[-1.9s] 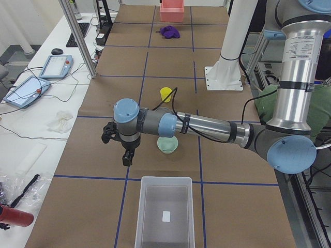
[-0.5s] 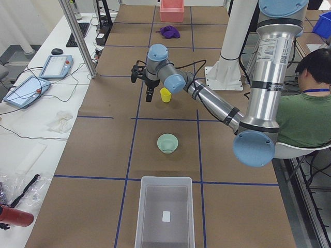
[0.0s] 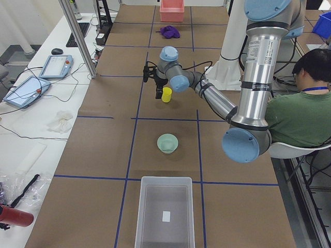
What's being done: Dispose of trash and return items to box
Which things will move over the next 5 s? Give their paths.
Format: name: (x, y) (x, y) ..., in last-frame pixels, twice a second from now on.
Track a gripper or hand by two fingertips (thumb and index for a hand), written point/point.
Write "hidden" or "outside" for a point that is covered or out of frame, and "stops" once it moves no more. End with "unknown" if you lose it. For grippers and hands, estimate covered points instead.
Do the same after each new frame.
yellow cup: (166, 95) (166, 95) (166, 95) (164, 93) (157, 86) (149, 85) (140, 89) (131, 93) (115, 119) (121, 146) (132, 171)
purple cloth: (170, 32) (170, 32) (170, 32) (170, 32) (170, 32) (170, 32) (170, 32) (170, 32) (170, 32) (169, 29) (169, 25)
robot's left gripper: (162, 98)/(162, 86) (165, 101)/(164, 91) (166, 103)/(166, 94) (167, 99)/(166, 96) (160, 91)/(160, 90) (149, 84)/(149, 84) (137, 88)/(137, 87) (125, 98)/(126, 98) (111, 120)/(111, 120) (104, 155)/(105, 154) (127, 178)/(128, 178)
robot's right gripper: (159, 3)/outside (159, 3)/outside (158, 3)/outside (158, 3)/(157, 0) (157, 6)/(157, 2) (159, 14)/(160, 10) (165, 23)/(165, 19) (168, 30)/(168, 25) (169, 31)/(168, 28) (169, 28)/(169, 28) (168, 19)/(168, 18)

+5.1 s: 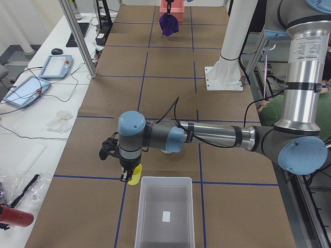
yellow cup: (133, 175) (145, 182) (157, 189) (163, 193) stops
purple cloth: (169, 25) (166, 18) (163, 11) (162, 6) (161, 5) (161, 3) (163, 2) (166, 1) (169, 4) (172, 8) (174, 10)
robot's left gripper: (131, 180)/(131, 180) (151, 191)/(152, 190) (159, 196)/(159, 195) (161, 198)/(161, 196) (155, 198)/(160, 182) (150, 189)/(157, 171) (140, 167)/(147, 150) (142, 150)/(148, 135) (150, 151)/(154, 136) (157, 153)/(160, 139) (163, 157)/(166, 144)
robot's right gripper: (168, 17)/(168, 17) (164, 7)/(164, 7) outside outside outside outside outside outside outside outside outside

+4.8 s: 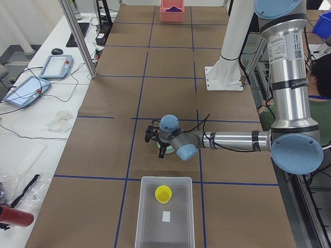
pale green bowl: (168, 144) (168, 144) (167, 144) (164, 145) (160, 146) (157, 150) (163, 180) (168, 210) (173, 238) stops
seated person's hand: outside outside outside outside outside (270, 98)/(264, 96) (267, 100)/(262, 101) (265, 103)/(260, 105) (262, 105)/(258, 109) (266, 102)/(261, 104) (268, 101)/(262, 100)
robot's left gripper: (161, 155)/(165, 142) (164, 157)/(167, 147) (166, 152)/(167, 152) (171, 141)/(172, 141) (169, 141)/(169, 141) (152, 161)/(152, 160) (152, 205)/(152, 204) (165, 235)/(165, 234) (167, 245)/(167, 240) (143, 234)/(148, 210) (123, 193)/(130, 172)
robot's right gripper: outside outside outside (170, 2)/outside (170, 5)/(169, 1) (167, 6)/(167, 2) (165, 5)/(165, 2) stops

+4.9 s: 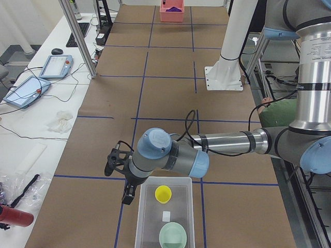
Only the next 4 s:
seated person's hand: (269, 100)/(263, 99) (264, 104)/(259, 108) stops
robot's left gripper: (124, 199)/(131, 177) (125, 172)/(133, 155) (134, 174)/(141, 157) (142, 177)/(148, 159) (138, 175)/(144, 157) (135, 179)/(142, 161) stops

